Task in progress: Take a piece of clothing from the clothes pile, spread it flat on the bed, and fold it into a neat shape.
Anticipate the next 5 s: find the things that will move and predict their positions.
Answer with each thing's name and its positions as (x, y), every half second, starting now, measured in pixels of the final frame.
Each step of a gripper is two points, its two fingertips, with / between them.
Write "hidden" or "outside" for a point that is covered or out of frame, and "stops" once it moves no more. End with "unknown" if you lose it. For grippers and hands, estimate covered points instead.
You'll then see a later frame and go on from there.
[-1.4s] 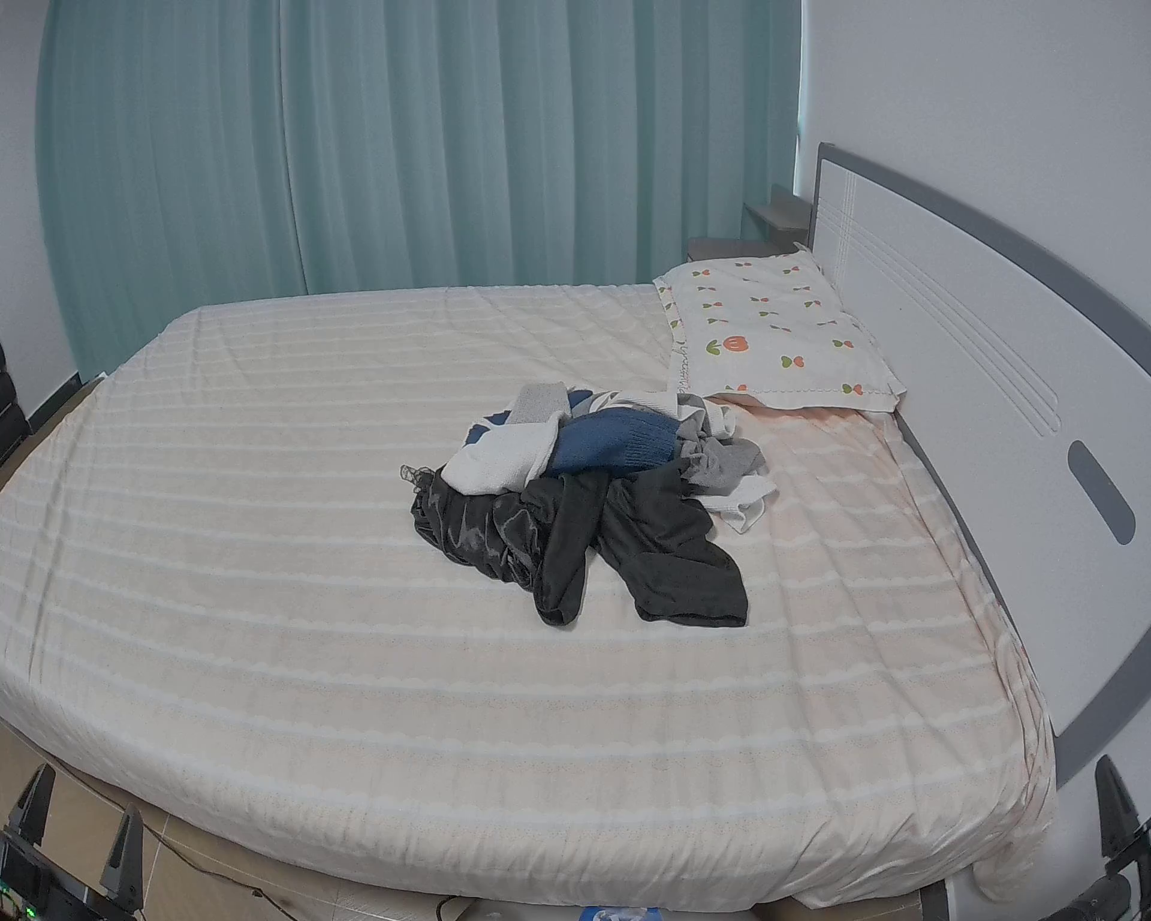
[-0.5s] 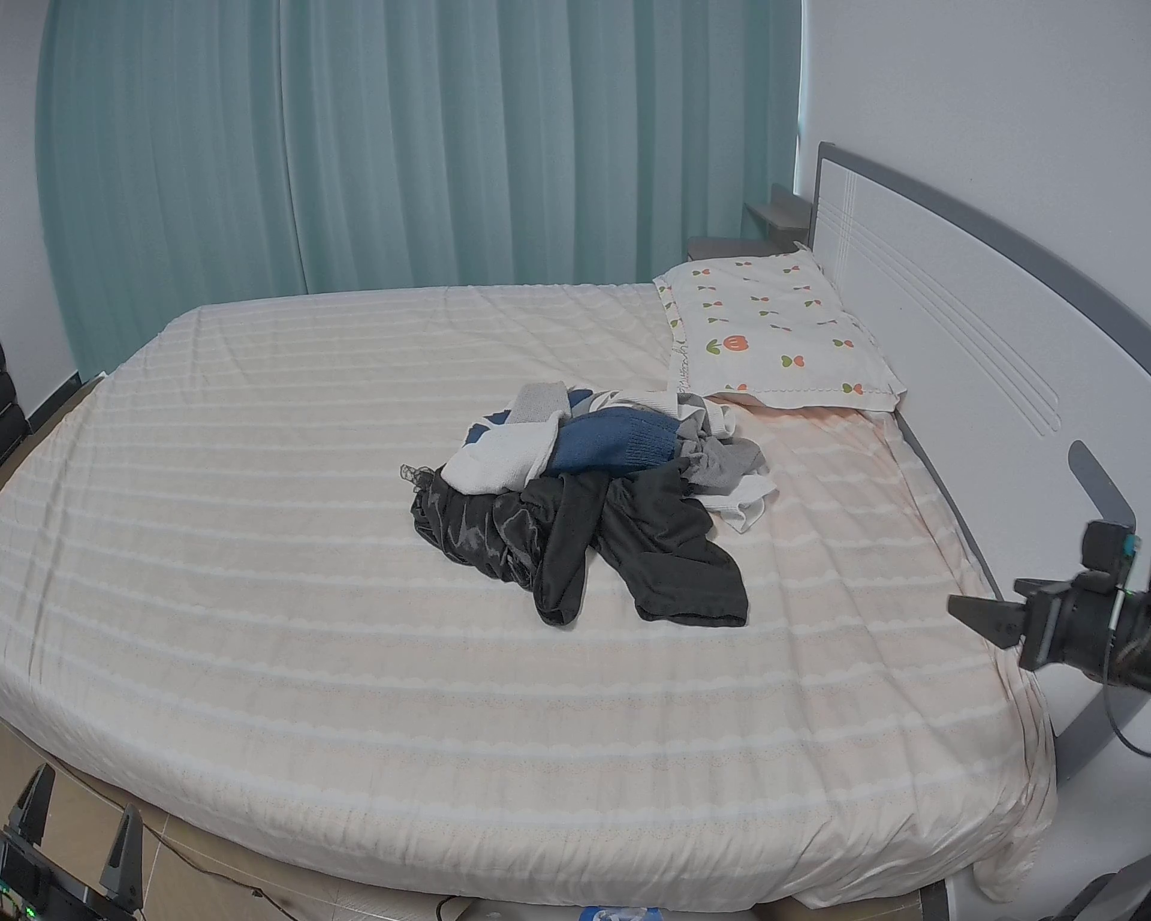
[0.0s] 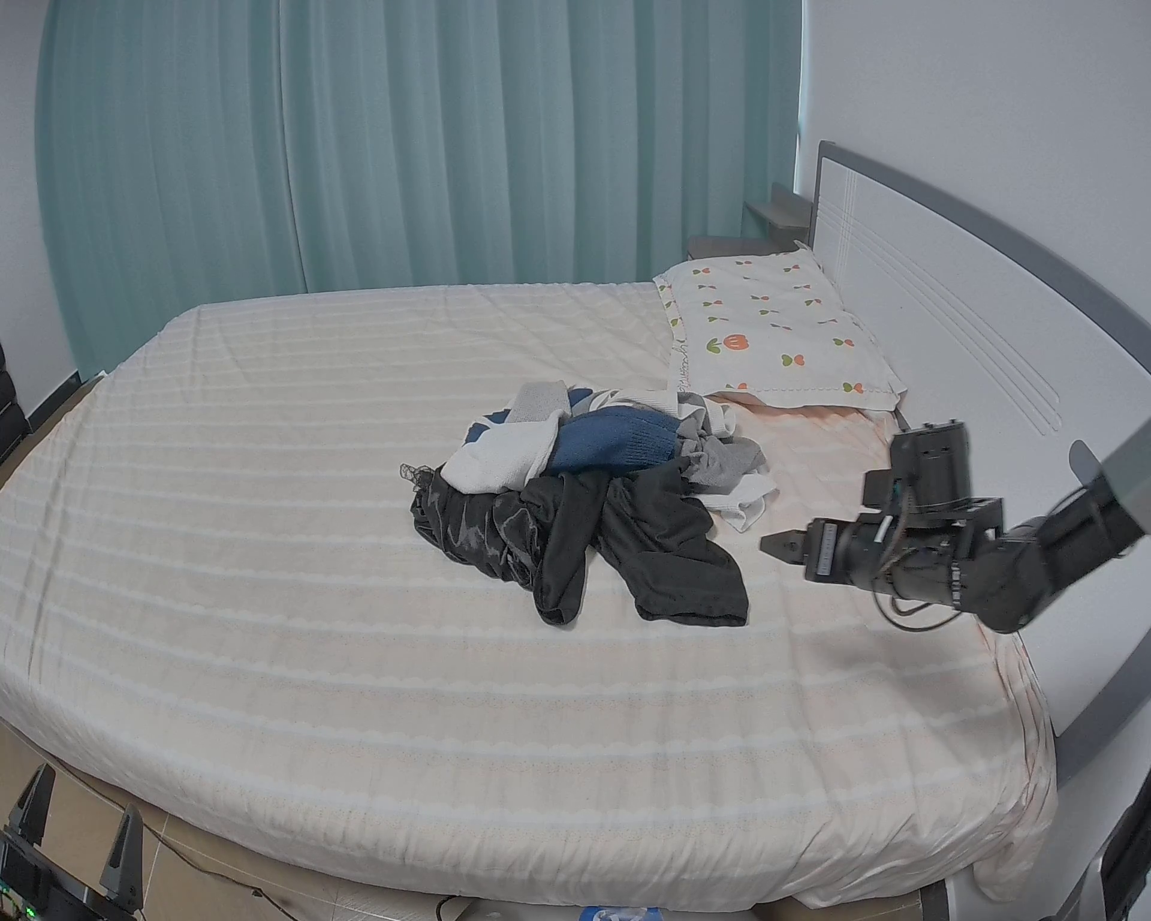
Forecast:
black T-shirt: (633, 541) (633, 541) (633, 541) (634, 541) (636, 543) (643, 550) (651, 559) (659, 567) (665, 573) stops
robot's left gripper: (51, 767)/(132, 807) (51, 767)/(132, 807) (51, 767)/(132, 807) (51, 767)/(132, 807) (50, 767)/(132, 807) (17, 710)/(89, 750) (120, 637)/(197, 651) (305, 605)/(392, 584) (480, 601)/(556, 567) (517, 614)/(586, 579) (530, 607)/(594, 571)
robot's right gripper: (765, 536)/(841, 546) (679, 556)/(749, 570) (679, 565)/(746, 579) (667, 582)/(712, 590) (695, 598)/(700, 600) (717, 615)/(722, 616) (745, 637)/(749, 638) (763, 657)/(768, 659) (776, 663)/(781, 665) stops

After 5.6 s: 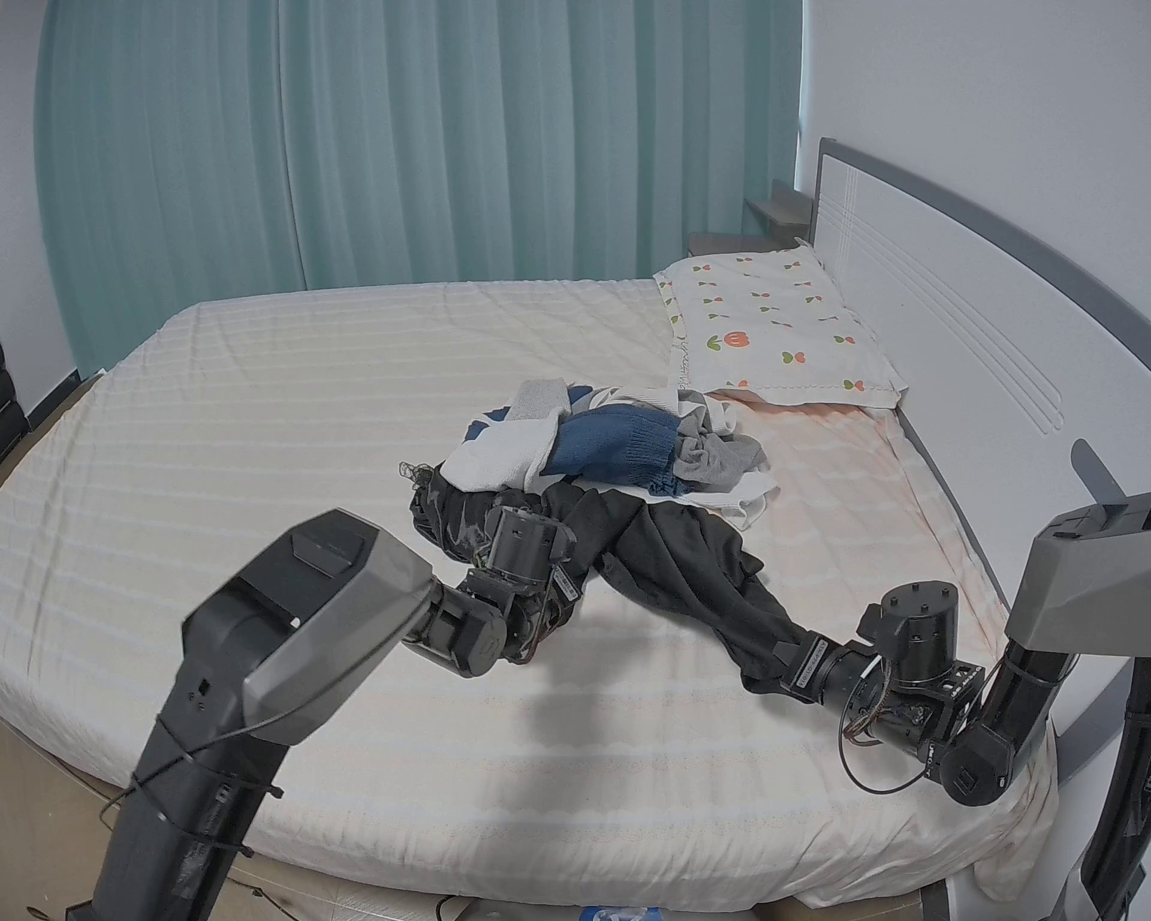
black T-shirt: (665, 570) (651, 549) (637, 546) (625, 572) (618, 583) (614, 583) (609, 585) (603, 587) stops
robot's left gripper: (542, 592)/(546, 590) (496, 465)/(500, 460) (404, 496)/(408, 491) (396, 566)/(399, 561) (390, 571)/(392, 565) (365, 543)/(368, 537) (345, 518)/(347, 512) (320, 493)/(322, 487) (312, 483)/(314, 477) stops
robot's right gripper: (781, 642)/(785, 644) (813, 489)/(816, 492) (841, 406)/(843, 410) (819, 457)/(822, 460) (821, 462)/(824, 465) (820, 451)/(823, 454) (815, 422)/(818, 425) (811, 402)/(814, 405) (802, 409)/(805, 413) (804, 404)/(808, 407) (811, 412)/(814, 415)

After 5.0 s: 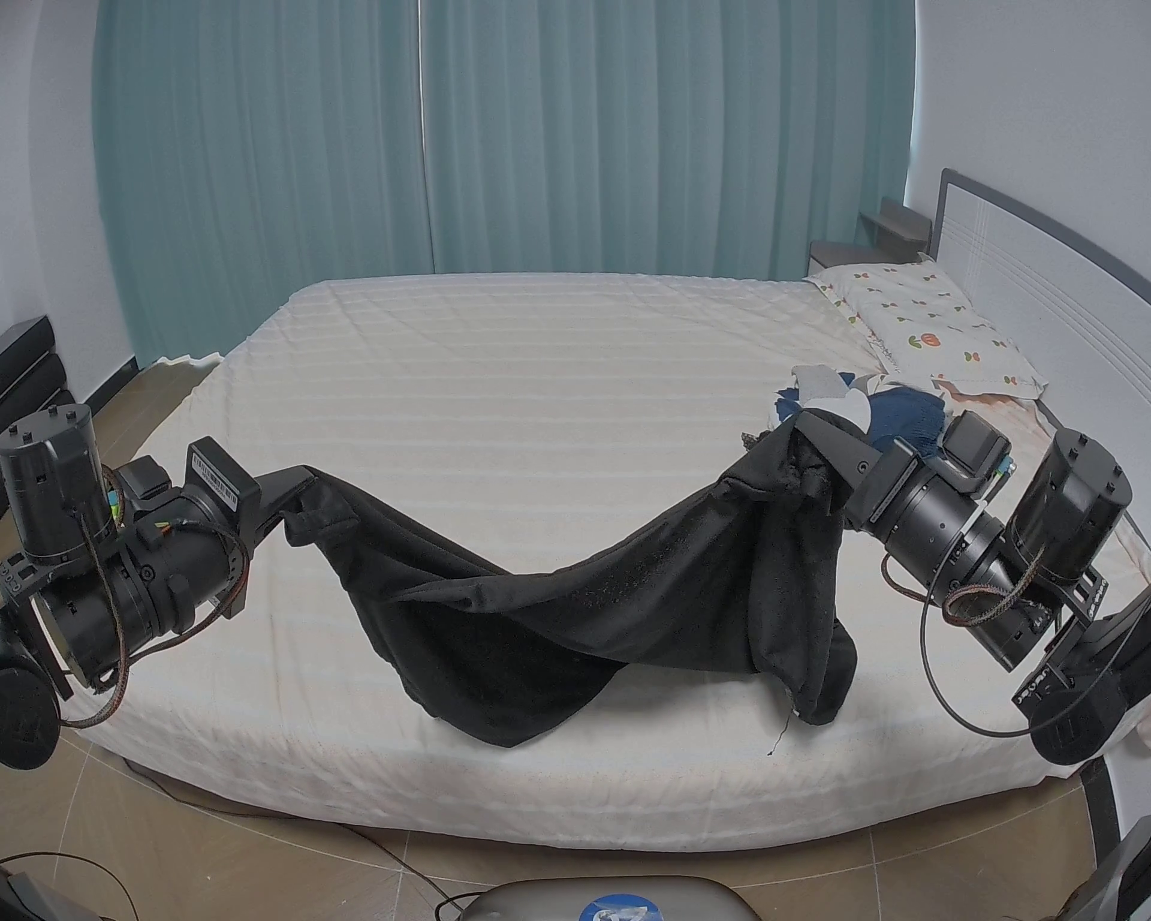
black T-shirt: (602, 595) (600, 582) (597, 568) (591, 560) (580, 562) (578, 582) (582, 604) (583, 625) (581, 649) (579, 669) (579, 669)
robot's left gripper: (306, 482)/(307, 475) (324, 518)/(326, 512) (253, 452)/(254, 444) (245, 378)/(247, 370) (291, 415)/(294, 408) (340, 456)/(342, 451) (354, 466)/(356, 461) (357, 515)/(384, 442) (363, 564)/(392, 494) (368, 595)/(404, 528) (375, 587)/(411, 520)
robot's right gripper: (811, 412)/(814, 415) (823, 462)/(826, 465) (938, 324)/(938, 329) (884, 212)/(887, 218) (783, 219)/(787, 223) (742, 248)/(746, 251) (734, 272)/(739, 275) (682, 357)/(740, 388) (721, 488)/(780, 512) (759, 544)/(817, 569) (770, 566)/(827, 598)

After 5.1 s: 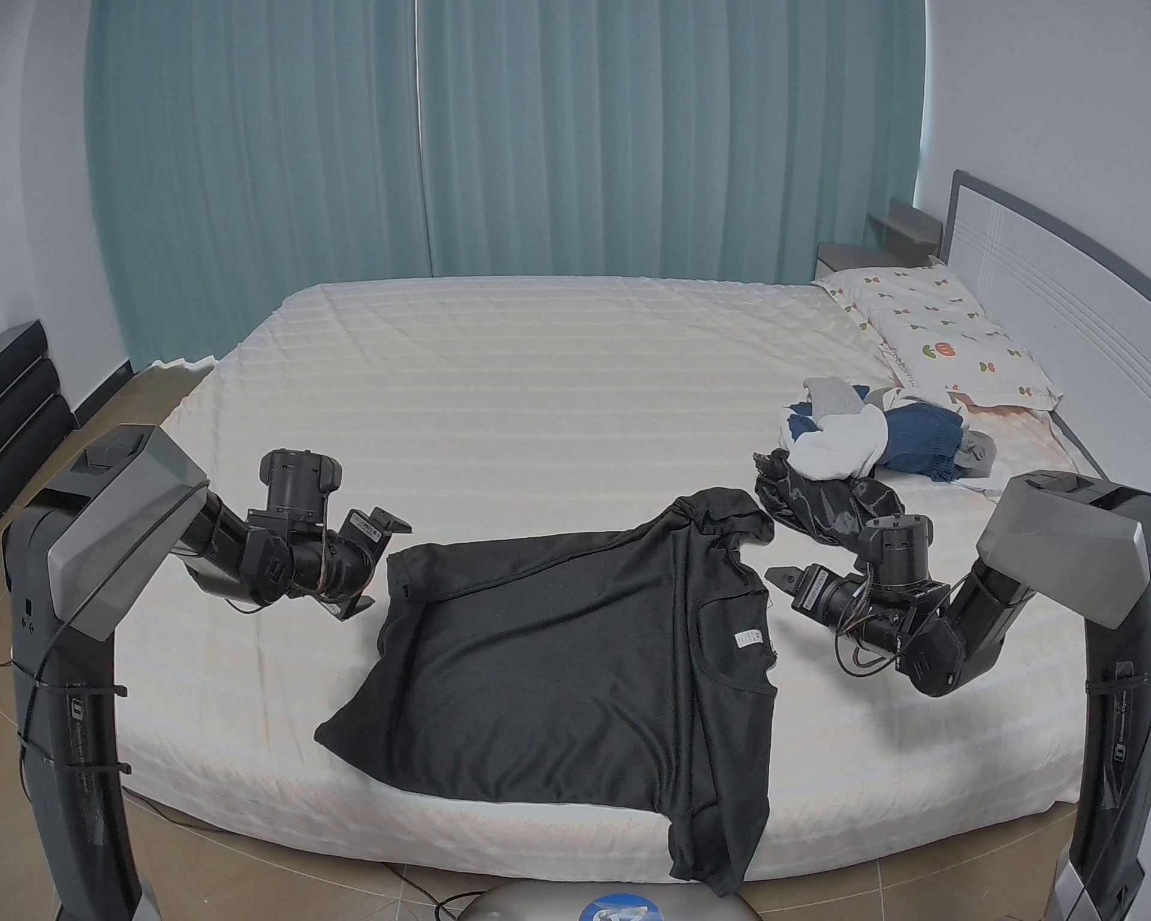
black T-shirt: (579, 669) (579, 698) (579, 702) (579, 705) (579, 705) (579, 705) (579, 705) (579, 705) (579, 705) (571, 701) (560, 696)
robot's left gripper: (374, 597)/(410, 530) (384, 598)/(422, 530) (398, 617)/(443, 556) (399, 620)/(450, 567) (420, 594)/(423, 592) (392, 562)/(395, 559) (390, 611)/(444, 563) (406, 618)/(464, 575) (421, 590)/(424, 588) (359, 505)/(361, 502) (333, 505)/(335, 502)
robot's right gripper: (773, 567)/(830, 599) (764, 575)/(820, 610) (755, 581)/(811, 615) (745, 592)/(803, 624) (745, 595)/(803, 628) (748, 594)/(805, 627) (747, 598)/(805, 630) (745, 600)/(804, 631) (742, 599)/(801, 630) stops

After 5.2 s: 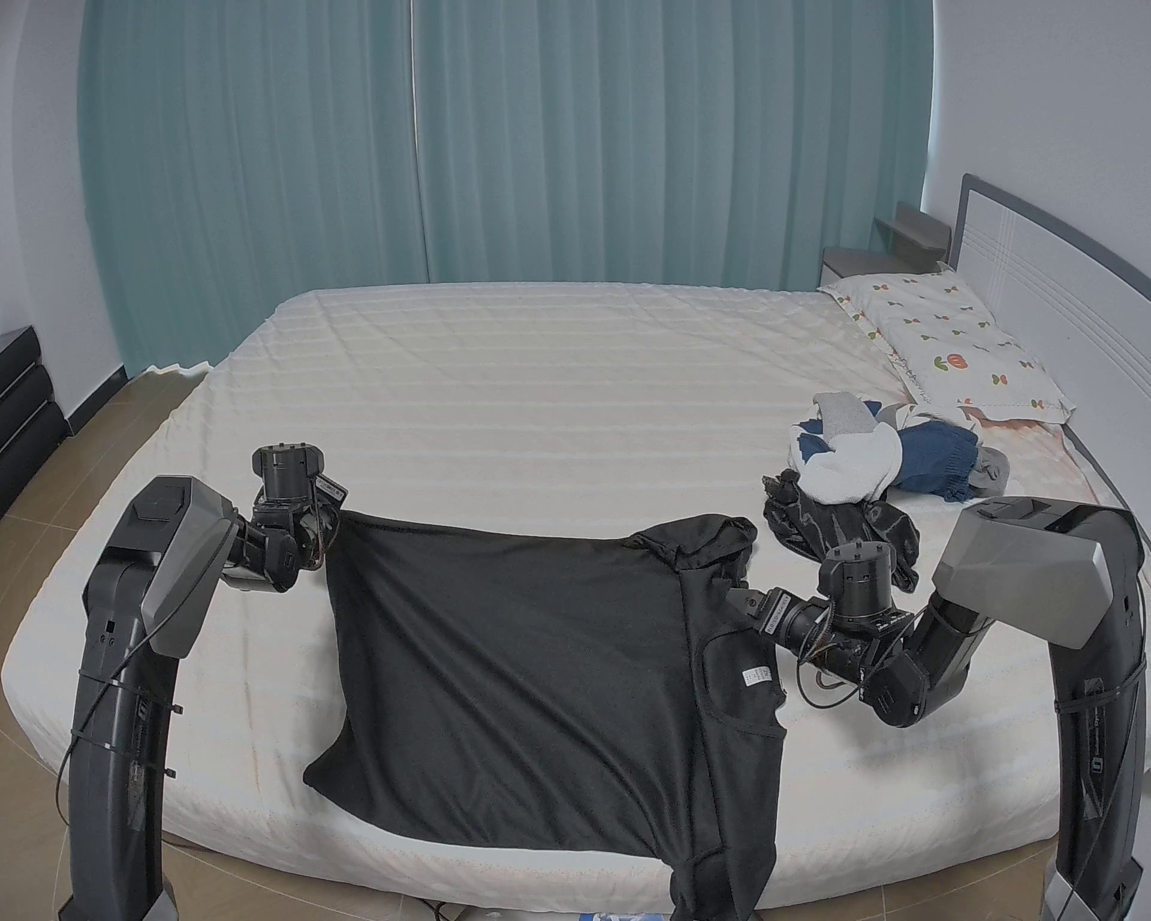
black T-shirt: (556, 694) (558, 698) (563, 698) (565, 698) (568, 698) (570, 681) (572, 660) (573, 639) (574, 635) (569, 636) (562, 639)
robot's left gripper: (326, 506)/(328, 503) (306, 541)/(337, 484) (308, 556)/(340, 500) (309, 569)/(342, 512) (311, 592)/(346, 530) (319, 680)/(358, 615) (326, 704)/(373, 647) (322, 714)/(376, 665) (344, 700)/(353, 693) (301, 729)/(304, 727) (259, 725)/(262, 724)
robot's right gripper: (735, 587)/(792, 617) (718, 574)/(772, 599) (786, 548)/(789, 550) (776, 533)/(827, 562) (794, 581)/(850, 612) (796, 622)/(853, 656) (782, 636)/(841, 668) (781, 636)/(841, 668) (779, 642)/(838, 673) (773, 663)/(834, 690) (759, 638)/(819, 666)

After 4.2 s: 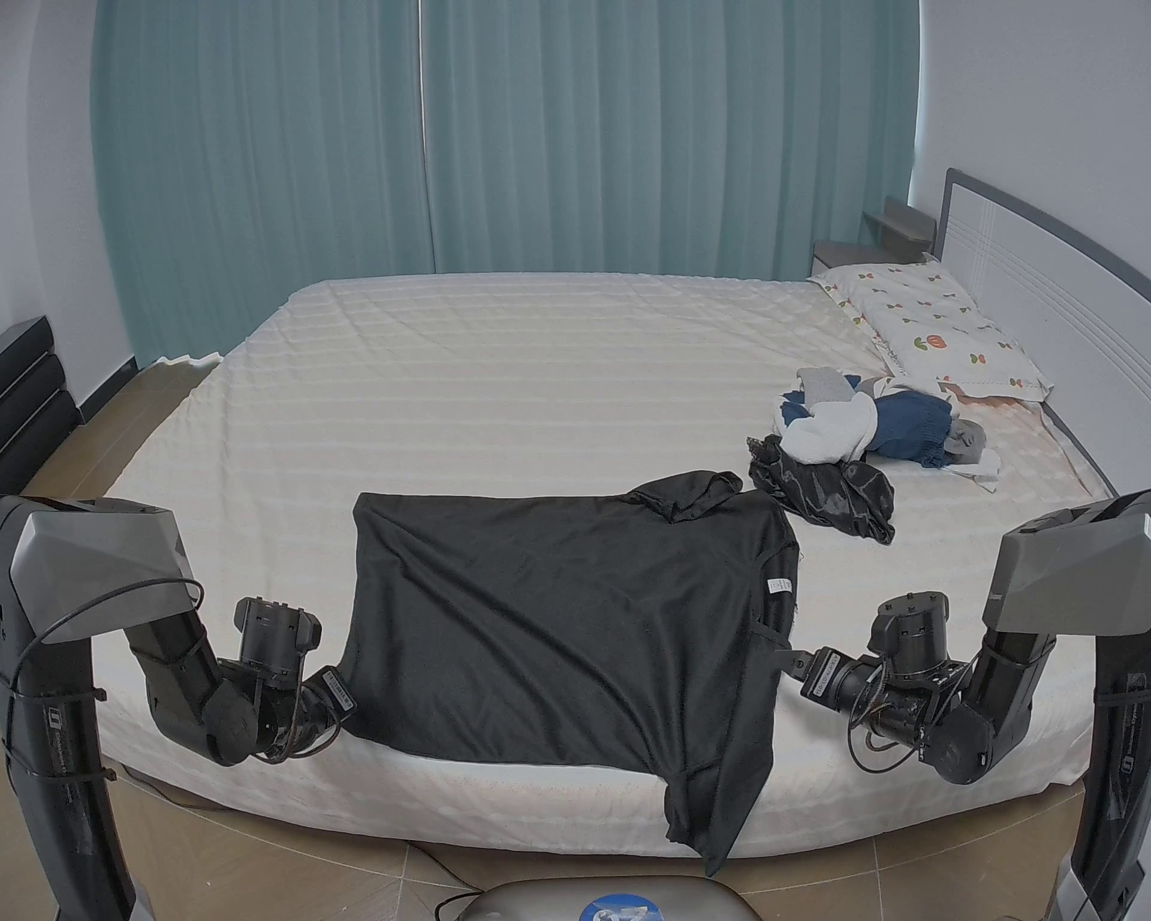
robot's left gripper: (335, 708)/(338, 706) (283, 743)/(287, 742) (247, 720)/(251, 718) (225, 715)/(229, 713) (224, 716)/(227, 714) (226, 718)/(229, 717) (236, 720)/(240, 718) (242, 716)/(246, 714) (243, 717)/(247, 715) (243, 718)/(246, 716) (256, 744)/(260, 743)
robot's right gripper: (779, 649)/(838, 679) (768, 662)/(829, 688) (758, 625)/(816, 654) (750, 616)/(806, 647) (738, 632)/(792, 660) (779, 648)/(782, 649) (828, 607)/(833, 610) (762, 640)/(820, 661) (727, 689)/(788, 703) (756, 704)/(761, 705) (824, 729)/(828, 730)

